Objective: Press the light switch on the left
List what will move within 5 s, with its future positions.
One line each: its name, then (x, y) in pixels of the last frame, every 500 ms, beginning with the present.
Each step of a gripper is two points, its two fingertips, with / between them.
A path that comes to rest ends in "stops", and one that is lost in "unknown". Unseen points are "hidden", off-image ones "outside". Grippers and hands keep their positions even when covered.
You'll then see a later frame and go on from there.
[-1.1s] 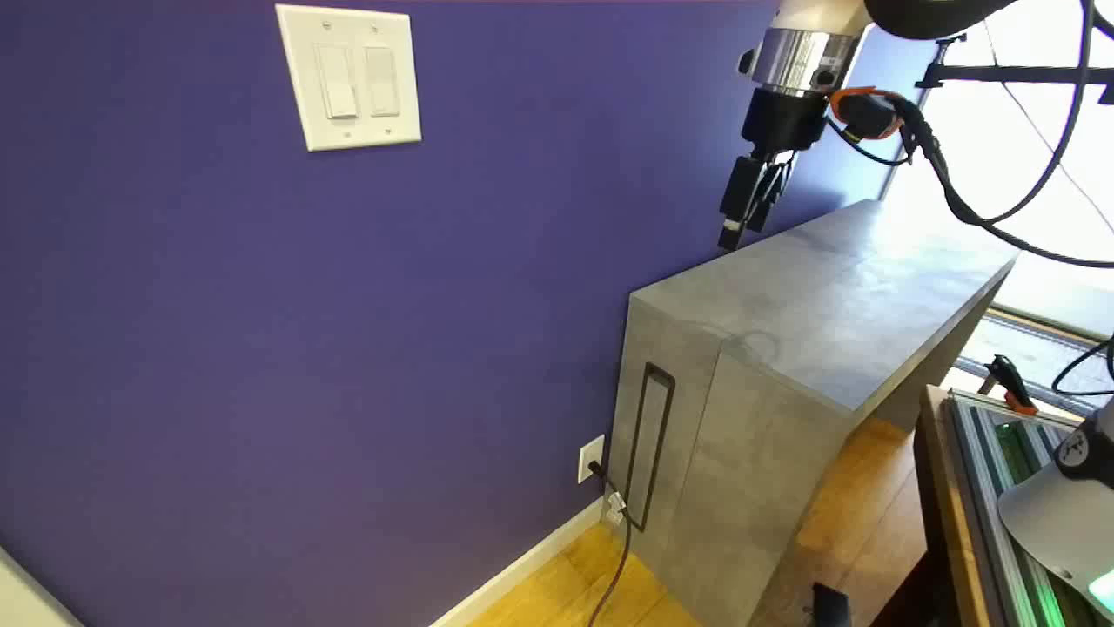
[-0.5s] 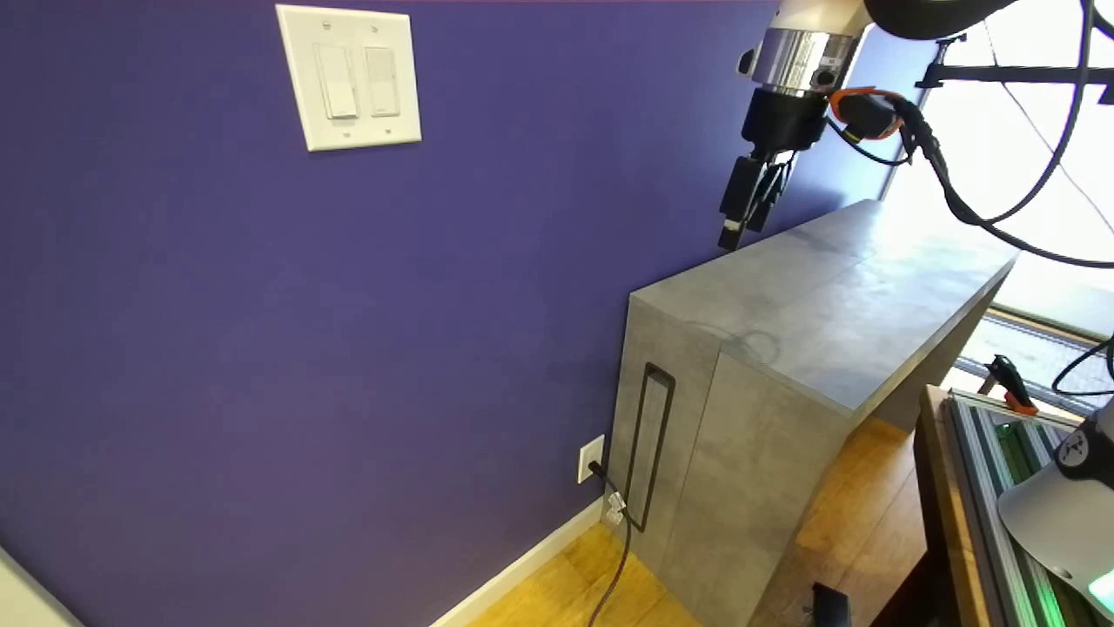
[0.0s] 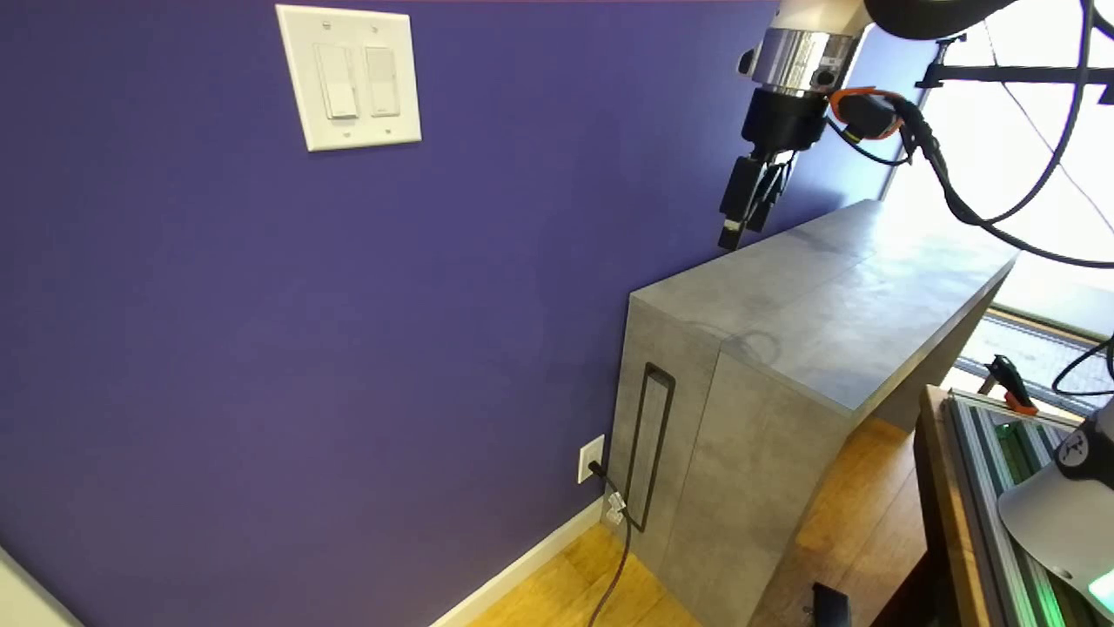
gripper: (751, 229)/(726, 247) (751, 229)/(726, 247) (723, 211)/(691, 220) (636, 177)/(584, 148) (553, 177)/(488, 124) (549, 171)/(483, 113) (464, 137)/(413, 72) (387, 110)/(372, 86) (364, 94)/(364, 93) (355, 99)/(355, 98) (352, 95)/(351, 94)

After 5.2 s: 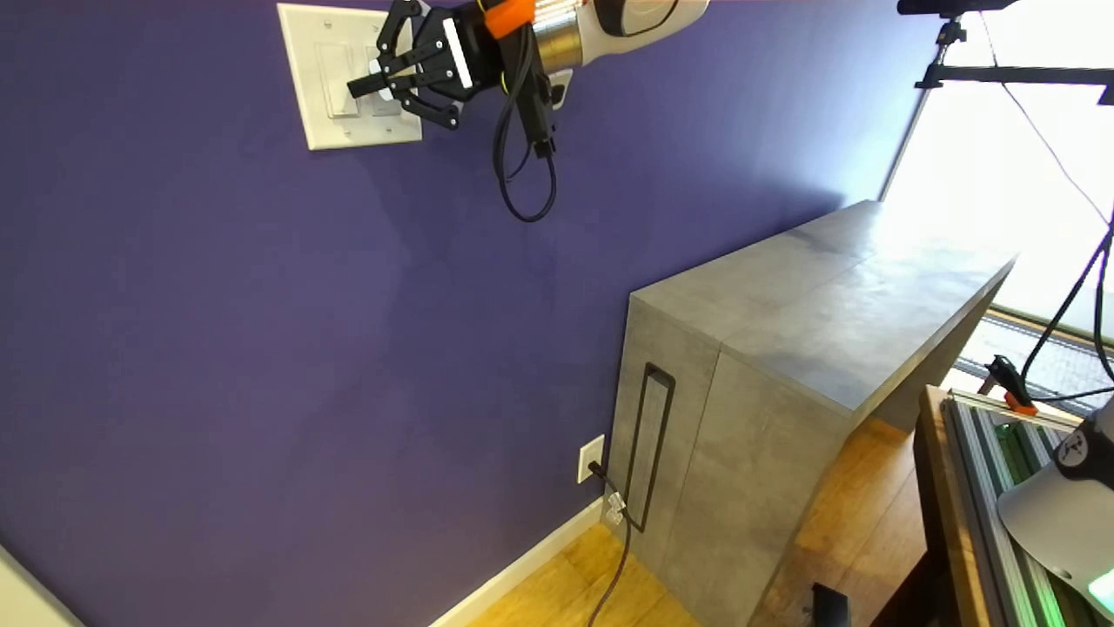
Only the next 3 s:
gripper: (350, 94)/(350, 93) (347, 88)/(346, 87) (346, 82)/(346, 81) (403, 168)/(397, 161) (521, 239)/(483, 216) (600, 189)/(545, 176) (726, 24)/outside

